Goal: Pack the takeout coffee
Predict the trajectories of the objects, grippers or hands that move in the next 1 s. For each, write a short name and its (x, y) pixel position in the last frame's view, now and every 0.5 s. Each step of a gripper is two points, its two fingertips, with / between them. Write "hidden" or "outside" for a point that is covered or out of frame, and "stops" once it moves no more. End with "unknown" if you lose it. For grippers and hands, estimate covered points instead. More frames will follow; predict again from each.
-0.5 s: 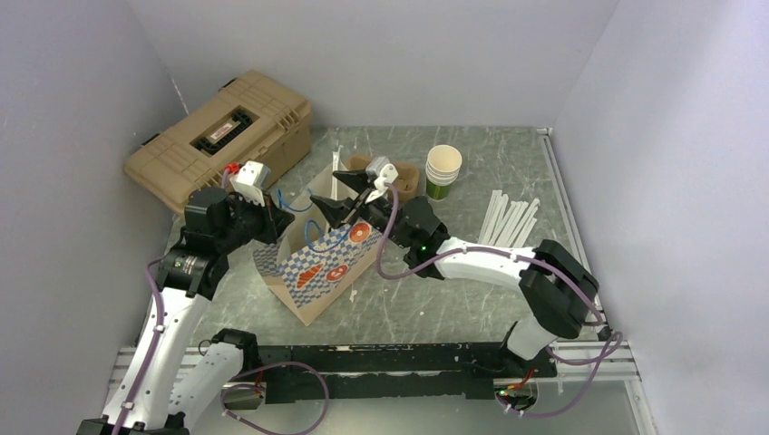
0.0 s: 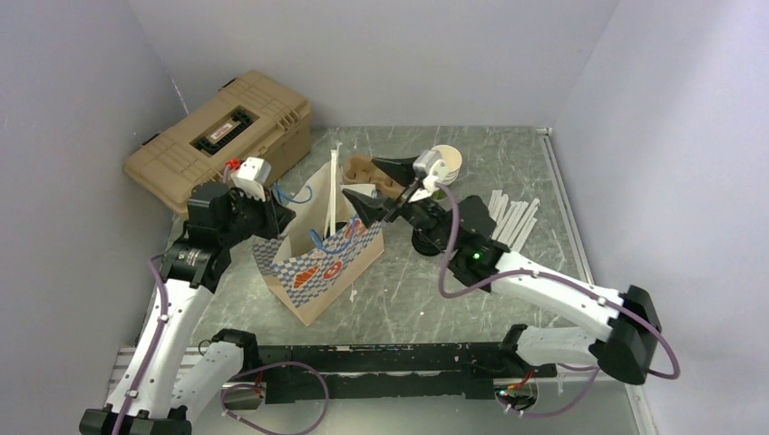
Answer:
robot's left gripper: (291, 212)/(294, 213) (267, 186)/(301, 197) (246, 177)/(284, 188)
robot's right gripper: (343, 189)/(371, 159) (367, 205)/(396, 174) (386, 206)/(419, 183)

